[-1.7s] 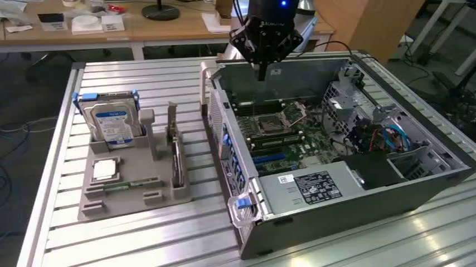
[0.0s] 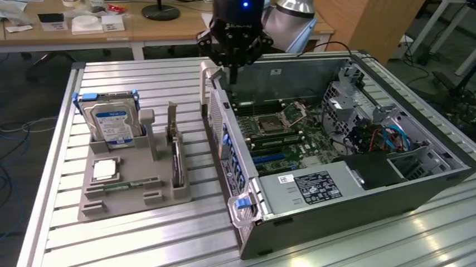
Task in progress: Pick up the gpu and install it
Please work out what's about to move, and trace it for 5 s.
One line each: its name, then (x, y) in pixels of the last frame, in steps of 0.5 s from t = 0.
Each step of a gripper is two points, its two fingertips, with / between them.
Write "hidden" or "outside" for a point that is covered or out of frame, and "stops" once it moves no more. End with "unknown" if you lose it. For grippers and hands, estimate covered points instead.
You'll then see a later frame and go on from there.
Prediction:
gripper: (232, 81)/(231, 81) (220, 84)/(219, 84) (208, 87)/(207, 87) (196, 91)/(196, 91) (185, 95)/(184, 95) (173, 98)/(173, 98) (162, 102)/(162, 102) (161, 102)/(160, 102) (161, 102)/(160, 102) (161, 102)/(160, 102) (166, 102)/(155, 103)

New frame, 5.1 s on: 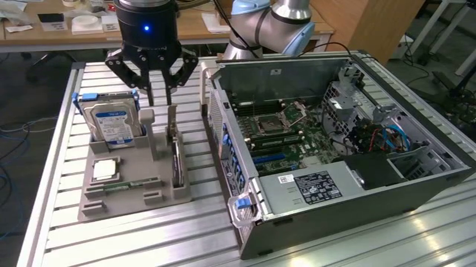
gripper: (166, 102)/(154, 103) (171, 101)/(149, 102) (175, 104)/(146, 106) (176, 110)/(147, 113) (177, 115)/(149, 118) (178, 120)/(150, 122) (179, 123)/(151, 125) (180, 127)/(153, 129) (182, 131)/(155, 133) (187, 133)/(161, 135) (187, 136)/(161, 139)

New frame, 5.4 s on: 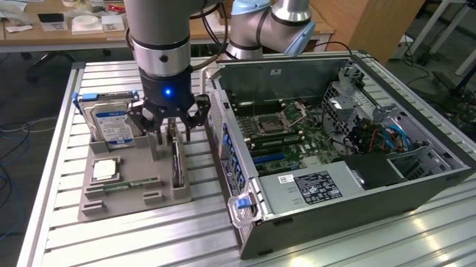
gripper: (187, 138)/(161, 141) (184, 142)/(159, 145) (183, 145)/(158, 148) (184, 147)/(159, 150) (186, 150)/(162, 152) (186, 153)/(163, 155) (187, 155)/(164, 157) (187, 158)/(164, 159) (187, 159)/(164, 160) (186, 159)/(166, 160) (181, 160)/(171, 160)

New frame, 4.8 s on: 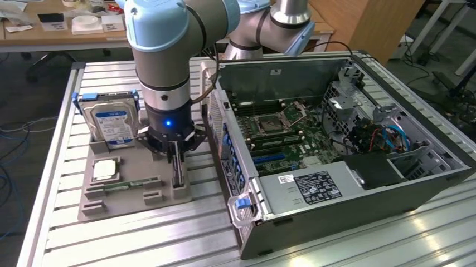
graphics card: (176, 154) (176, 153) (176, 151) (174, 145) (173, 139) (172, 134) stops
gripper: (183, 159)/(169, 160) (181, 160)/(172, 160) (181, 159)/(172, 160) (180, 154)/(171, 154) (179, 147)/(170, 147) (179, 139)/(169, 140) stops

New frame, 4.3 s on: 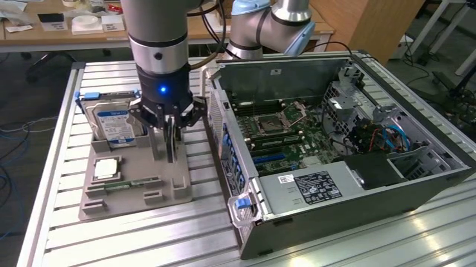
graphics card: (170, 131) (170, 133) (170, 136) (170, 138) (171, 141) (171, 143) (172, 146) stops
gripper: (178, 138)/(168, 138) (178, 140)/(168, 140) (177, 141)/(167, 141) (177, 142)/(167, 143) (177, 145)/(167, 146) (177, 148)/(168, 149) (177, 150)/(168, 151) (178, 152)/(168, 152) stops

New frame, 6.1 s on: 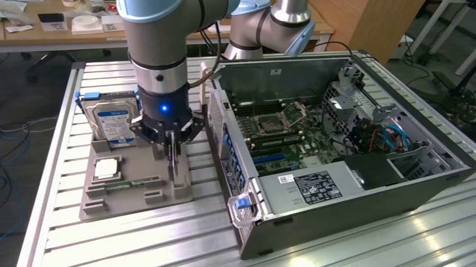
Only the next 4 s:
graphics card: (172, 147) (171, 140) (170, 133) (169, 126) (168, 119) (166, 109) (164, 99) (163, 90) (161, 76)
gripper: (178, 152)/(168, 152) (177, 146)/(167, 147) (176, 139)/(166, 139) (175, 131)/(165, 131) (174, 122)/(163, 123) (173, 113)/(162, 113) (172, 103)/(160, 103) (171, 92)/(159, 92) (170, 80)/(157, 81)

